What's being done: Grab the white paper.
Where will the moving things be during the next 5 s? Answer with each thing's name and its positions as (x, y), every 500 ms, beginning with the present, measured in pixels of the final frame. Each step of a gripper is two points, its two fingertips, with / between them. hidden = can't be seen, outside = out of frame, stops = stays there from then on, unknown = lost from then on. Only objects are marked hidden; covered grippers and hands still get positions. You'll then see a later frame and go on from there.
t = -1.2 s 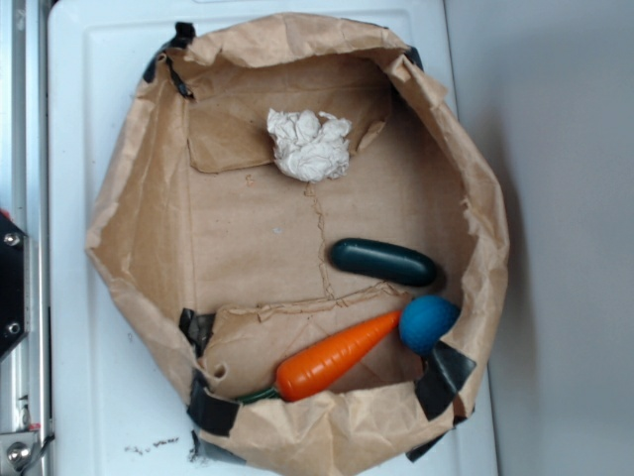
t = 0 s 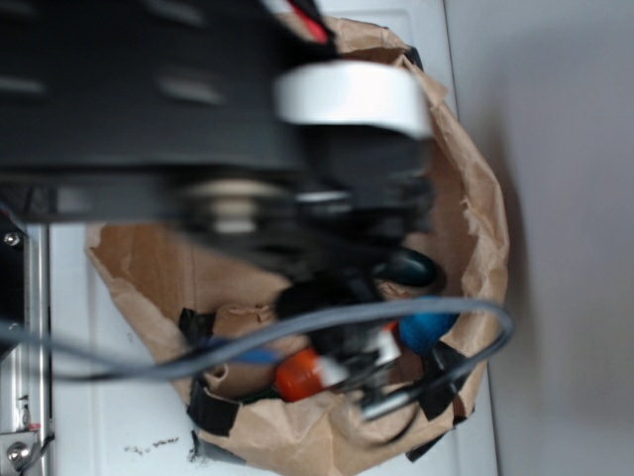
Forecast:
crumpled white paper: hidden hidden (309, 145) (309, 145) (309, 145) hidden hidden (298, 169) (290, 182) (290, 182) (283, 183)
black robot gripper: (337, 332)/(277, 208) (403, 305)/(337, 186) (410, 278)/(339, 161) (396, 233)/(329, 126) (388, 206)/(329, 112) (376, 198)/(319, 112) (354, 201)/(296, 117) (340, 210)/(280, 123) (345, 213)/(269, 112) (347, 208)/(271, 112) (333, 219)/(271, 129)

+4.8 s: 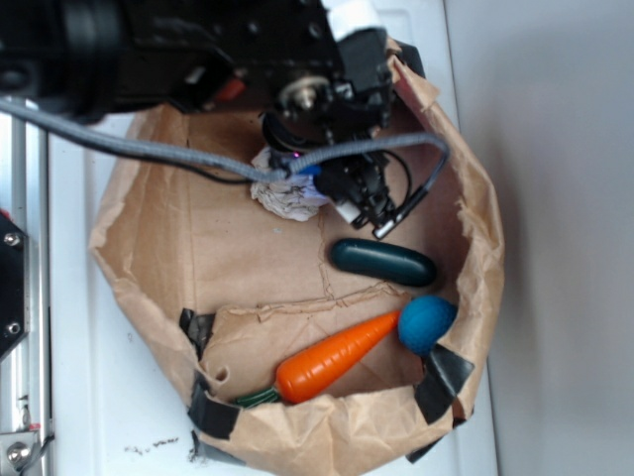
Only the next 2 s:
crumpled white paper: (290, 182) (271, 183) (274, 194) (269, 215) (270, 227)
black robot gripper: (345, 210)/(277, 119) (315, 232)/(263, 144) (305, 230)/(261, 164) (305, 247)/(252, 176) (319, 260)/(246, 174)

